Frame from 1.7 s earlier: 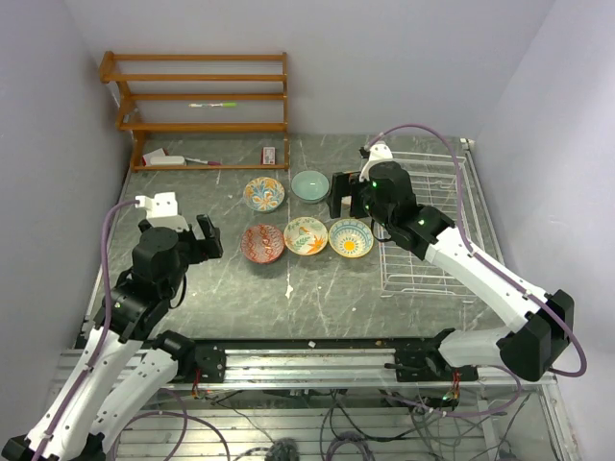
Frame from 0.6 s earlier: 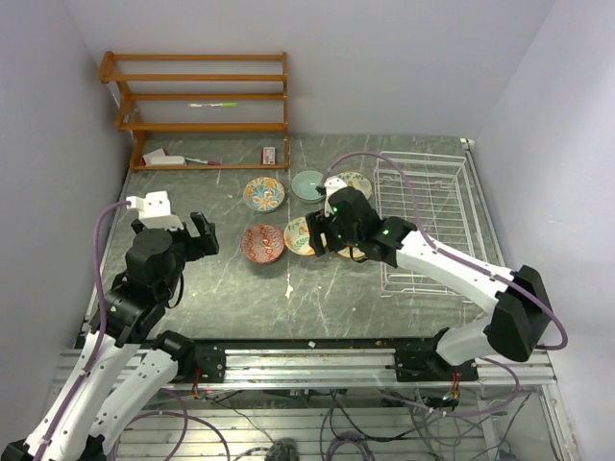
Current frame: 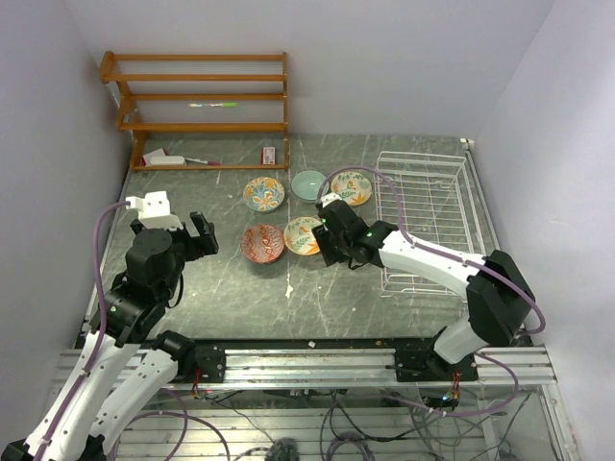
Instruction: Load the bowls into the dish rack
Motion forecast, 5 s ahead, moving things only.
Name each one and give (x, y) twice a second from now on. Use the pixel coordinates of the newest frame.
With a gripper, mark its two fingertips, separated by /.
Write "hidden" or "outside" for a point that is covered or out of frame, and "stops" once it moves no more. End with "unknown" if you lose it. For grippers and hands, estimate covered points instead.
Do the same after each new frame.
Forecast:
yellow patterned bowl: hidden hidden hidden (346, 227) (359, 206) (380, 187) (393, 201) (402, 209) (412, 209) (423, 208) (419, 202)
robot's right gripper: (327, 255)/(343, 247) (330, 253)/(343, 247) (337, 250)/(343, 247) (333, 240)/(334, 239) (342, 191)/(343, 191) (385, 178)/(386, 179) (400, 192)/(400, 193) (405, 200)/(405, 200) (415, 205)/(416, 207) (427, 207)/(428, 208) (421, 197)/(421, 198)

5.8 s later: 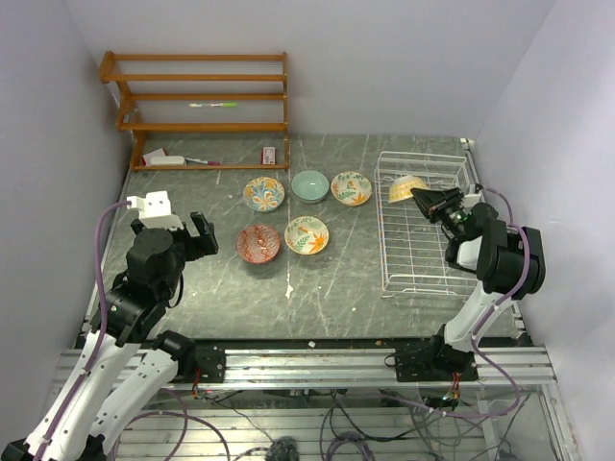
yellow patterned bowl: (408, 189) (405, 199) (404, 211) (403, 218) (403, 218) (403, 218) (404, 213) (406, 209) (407, 207) stops
robot's right gripper: (413, 189)/(412, 191) (411, 198)/(411, 205) (416, 202)/(421, 213) (409, 186)/(427, 199) (404, 201)/(432, 210) (396, 208)/(424, 214) (402, 203)/(418, 207) (430, 196)/(442, 200) (407, 179)/(439, 188) (401, 194)/(428, 201) (408, 192)/(426, 197)

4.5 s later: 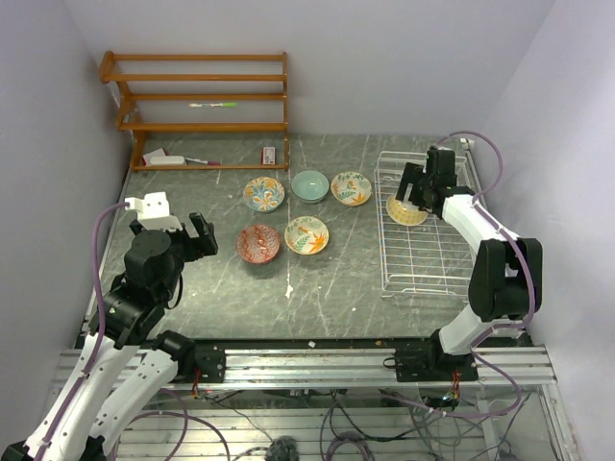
yellow patterned bowl: (407, 207) (410, 205) (430, 199) (435, 192) stops
robot's left gripper: (174, 229)/(211, 225) (174, 229)/(211, 225) (174, 229)/(211, 225) (173, 229)/(210, 225) (173, 229)/(210, 225) (172, 229)/(208, 225) (162, 232)/(199, 225) (146, 239)/(183, 226) (130, 247)/(166, 229) stops
robot's right gripper: (401, 194)/(428, 201) (409, 192)/(426, 197) (431, 186)/(446, 193) (442, 181)/(454, 188) (438, 178)/(460, 190) (430, 165)/(462, 180) (322, 183)/(354, 177) (250, 246)/(271, 225) (242, 266)/(256, 247) (249, 265)/(254, 258) (241, 265)/(242, 263)

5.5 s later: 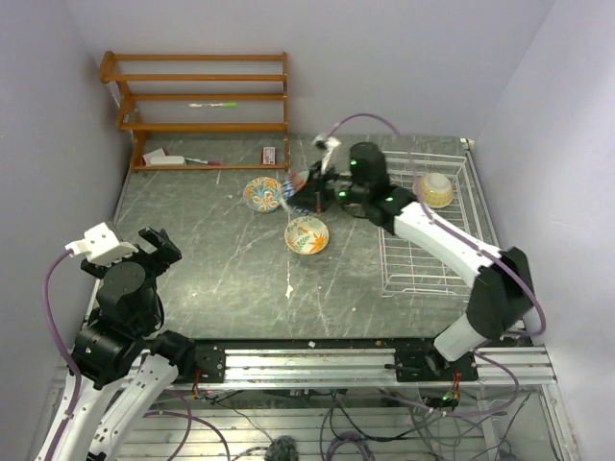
yellow patterned bowl: (433, 190) (433, 190) (433, 190) (433, 190) (433, 190) (434, 193) (435, 199) stops
blue zigzag bowl with red interior: (299, 193) (391, 180) (397, 215) (401, 216) (410, 217) (407, 216) (395, 217) (398, 218) (405, 225) (399, 223) (397, 224)
robot's right gripper: (287, 202)/(289, 200) (382, 175)/(384, 176) (396, 203)/(396, 204) (402, 205)/(402, 206) (410, 208)/(410, 211) (410, 205)/(410, 207) (406, 207)/(405, 209) (409, 197)/(408, 206) (409, 201)/(412, 215) (406, 188)/(422, 200) (387, 197)/(410, 204)

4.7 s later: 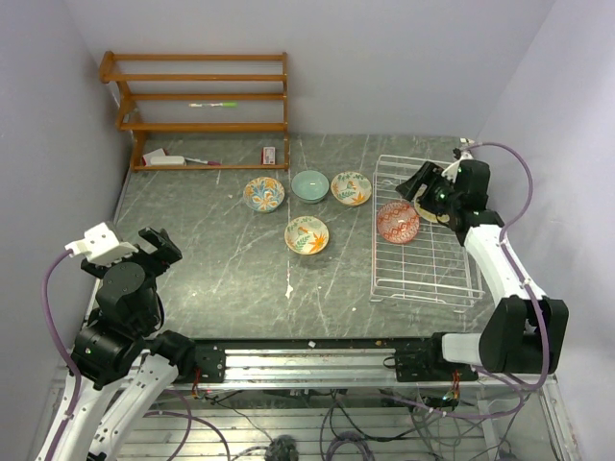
blue zigzag bowl with red interior: (397, 222) (397, 225) (397, 225) (397, 225) (400, 223) (408, 222) (408, 221) (402, 210) (395, 199) (394, 218) (394, 219)
robot's right gripper: (399, 188)/(418, 198) (383, 198)/(406, 204) (375, 200)/(399, 206) (382, 202)/(408, 209) (386, 205)/(411, 212) (392, 205)/(415, 211) (390, 208)/(404, 212) (393, 214)/(397, 214) (384, 187)/(386, 187) (393, 205)/(394, 206) (396, 208)/(397, 209)

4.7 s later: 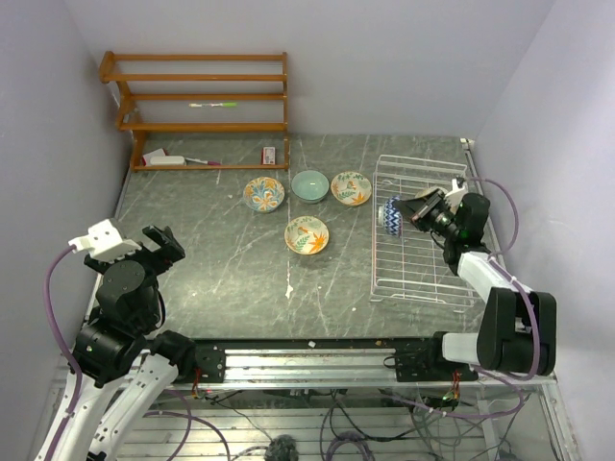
blue zigzag bowl with red interior: (391, 216) (396, 221) (412, 226) (394, 226) (394, 222) (394, 227) (395, 241) (395, 245) (395, 245) (395, 245) (404, 246)
robot's right gripper: (394, 203)/(395, 204) (402, 209)/(402, 210) (415, 215)/(415, 216) (403, 212)/(403, 214) (401, 210)/(400, 211) (409, 217)/(409, 220) (414, 228)/(415, 233) (424, 222)/(431, 231) (401, 211)/(424, 220) (392, 229)/(422, 233) (392, 233)/(424, 238)

